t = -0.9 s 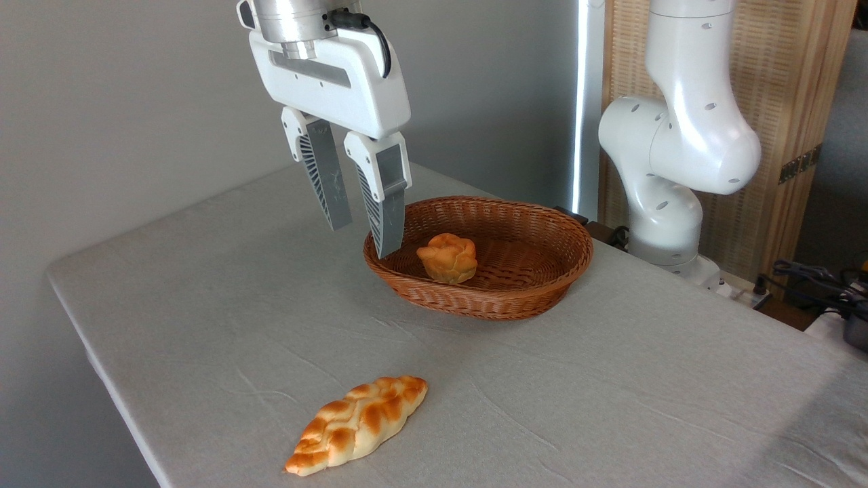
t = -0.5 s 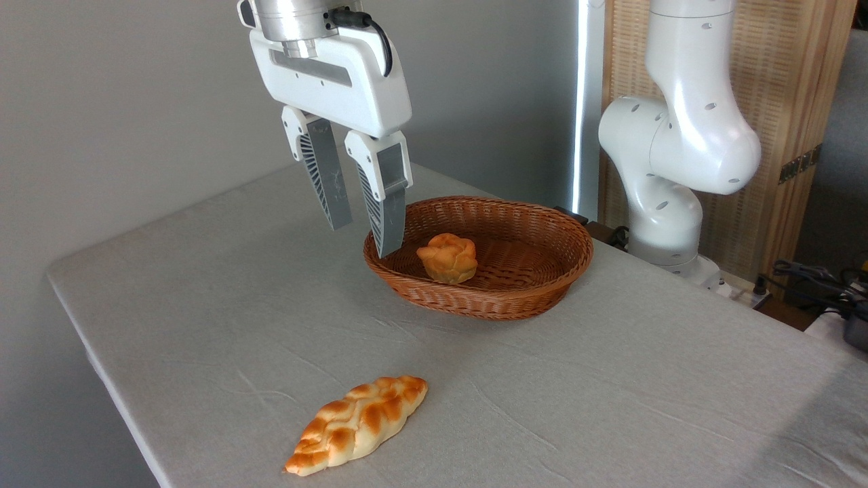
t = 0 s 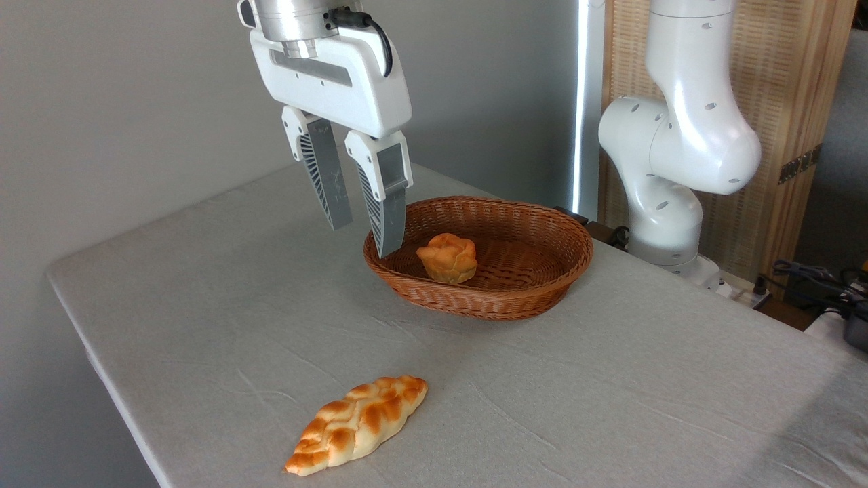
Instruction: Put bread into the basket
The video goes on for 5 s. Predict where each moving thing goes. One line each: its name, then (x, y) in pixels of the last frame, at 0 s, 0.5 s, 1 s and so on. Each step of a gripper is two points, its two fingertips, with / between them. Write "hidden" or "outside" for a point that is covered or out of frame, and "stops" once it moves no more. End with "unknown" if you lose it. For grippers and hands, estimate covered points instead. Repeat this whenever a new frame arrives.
braided bread loaf: (357, 424) (357, 424) (357, 424) (357, 424) (357, 424) (356, 424) (354, 424) (353, 424) (353, 424) (347, 422) (426, 285)
robot gripper: (342, 226)/(389, 253) (348, 274)/(395, 305) (354, 322)/(401, 356) (364, 370)/(411, 405) (358, 389)/(403, 424) (355, 400)/(397, 435) (354, 401)/(393, 434) (353, 403)/(389, 432) (361, 408)/(376, 420) (354, 401)/(368, 412) (430, 269)/(439, 277)

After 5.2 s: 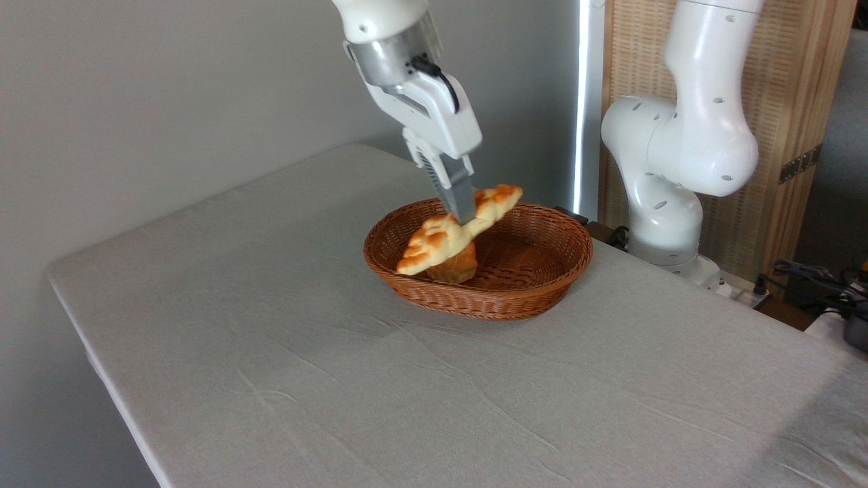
braided bread loaf: (457, 230) (461, 241) (465, 251) (469, 262) stops
robot gripper: (460, 216)/(468, 222) (460, 216)/(475, 231) (461, 217)/(481, 239) (461, 218)/(488, 248) (394, 218)/(430, 251) (327, 218)/(372, 254) (320, 222)/(369, 258) (324, 218)/(371, 254) (340, 227)/(388, 259) stops

